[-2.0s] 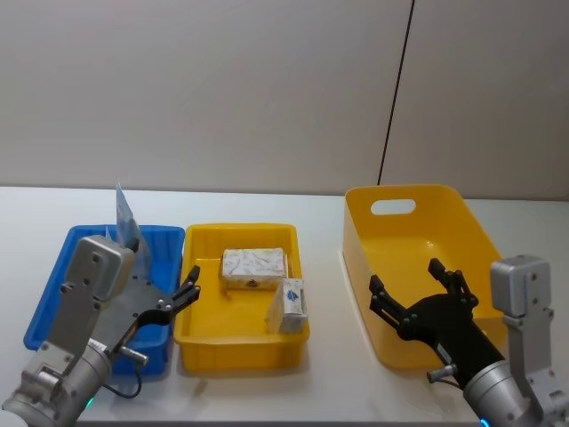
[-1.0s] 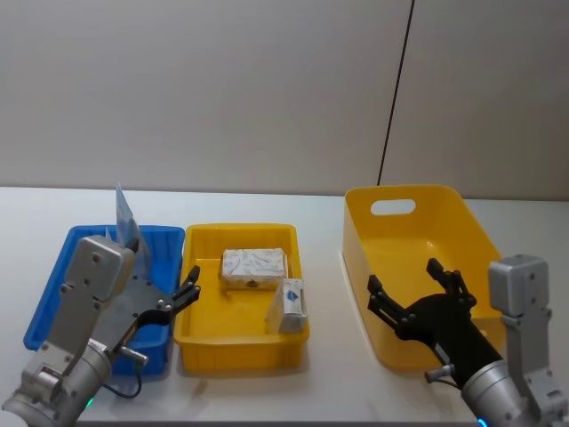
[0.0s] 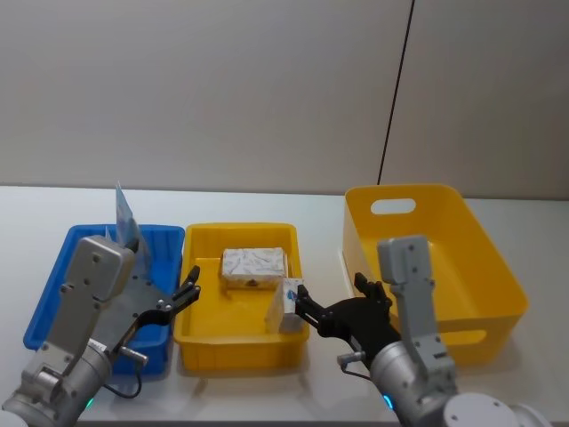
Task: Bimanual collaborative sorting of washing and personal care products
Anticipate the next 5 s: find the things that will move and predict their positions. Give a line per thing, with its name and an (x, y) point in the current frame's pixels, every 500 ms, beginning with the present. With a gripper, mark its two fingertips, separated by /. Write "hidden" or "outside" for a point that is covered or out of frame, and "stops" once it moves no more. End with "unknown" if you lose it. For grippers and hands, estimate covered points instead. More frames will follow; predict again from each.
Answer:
small white soap box: (287, 307) (287, 307) (286, 307) (283, 305) (281, 304) (278, 291) (275, 274) (279, 253) (314, 213) (364, 212) (386, 258)
robot's right gripper: (302, 289)/(357, 276) (281, 297)/(334, 285) (261, 299)/(312, 288) (252, 303)/(302, 292) (252, 303)/(293, 294) (263, 299)/(281, 295) (266, 281)/(278, 278) (268, 238)/(278, 236) (305, 193)/(316, 191) (367, 189)/(379, 188) (386, 210)/(404, 208)

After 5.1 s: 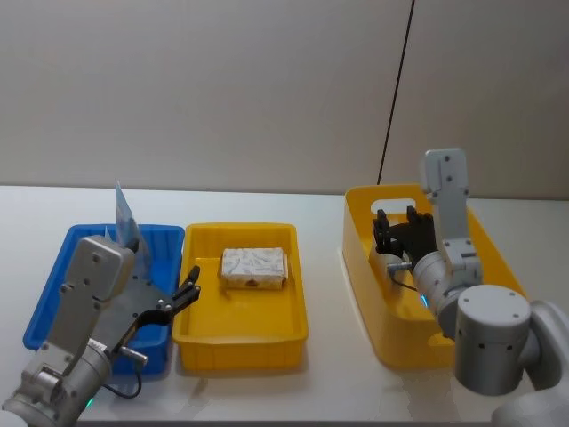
small white soap box: (390, 267) (419, 297) (436, 316) stops
blue and white tube with red logo: (117, 290) (117, 290) (117, 290) (117, 290) (117, 290) (117, 290) (117, 290) (115, 287) (115, 280) (122, 259) (143, 228)
robot's left gripper: (136, 241)/(193, 269) (136, 241)/(193, 269) (132, 241)/(190, 269) (94, 254)/(155, 276) (67, 270)/(128, 285) (76, 272)/(133, 285) (88, 268)/(142, 281) (98, 272)/(133, 280) (108, 270)/(125, 274) (113, 242)/(129, 247) (141, 210)/(156, 217)
robot's right gripper: (384, 213)/(408, 210) (373, 217)/(422, 209) (361, 208)/(416, 197) (358, 205)/(413, 193) stops

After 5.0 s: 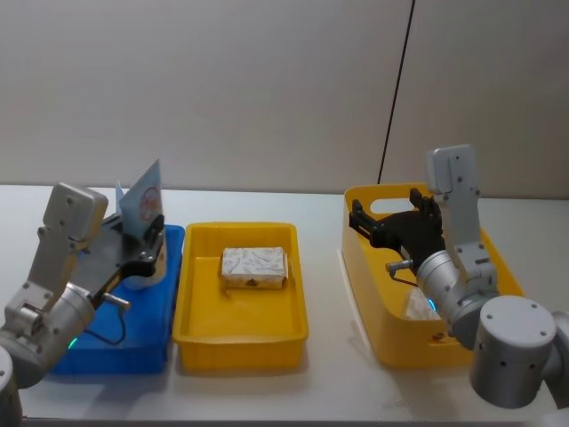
blue and white tube with red logo: (143, 228) (196, 199) (229, 190) (252, 185) (255, 184) (256, 183) (256, 183) (256, 183) (256, 183) (256, 182) (267, 174)
robot's left gripper: (141, 210)/(156, 217) (196, 183)/(211, 192) (237, 172)/(252, 182) (252, 169)/(266, 179) (256, 168)/(270, 179) (257, 168)/(271, 179) (258, 168)/(272, 178) (257, 168)/(272, 178) (257, 168)/(272, 178) (255, 165)/(276, 180) (244, 156)/(288, 189)
robot's right gripper: (357, 203)/(412, 191) (357, 203)/(412, 191) (354, 206)/(409, 193) (331, 219)/(383, 198) (302, 236)/(349, 205) (274, 246)/(316, 205) (257, 242)/(296, 200) (239, 242)/(276, 199) (236, 232)/(264, 201) (235, 230)/(259, 204) (241, 223)/(266, 198)

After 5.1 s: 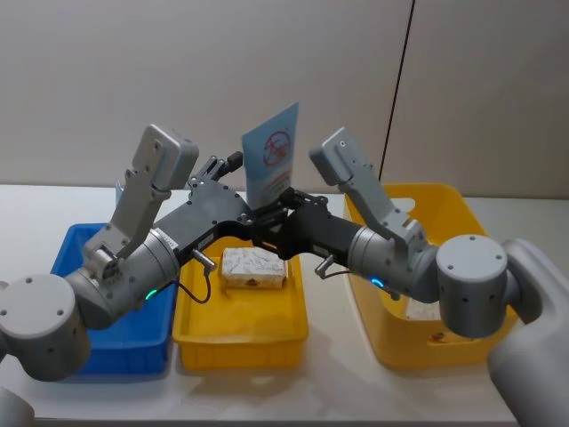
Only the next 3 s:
blue and white tube with red logo: (270, 173) (308, 167) (352, 173) (396, 192) (414, 209) (402, 241) (384, 277)
robot's right gripper: (246, 220)/(271, 196) (281, 212)/(309, 196) (324, 213)/(354, 202) (375, 232)/(407, 226) (396, 251)/(428, 245) (387, 256)/(433, 246) (385, 254)/(434, 243)

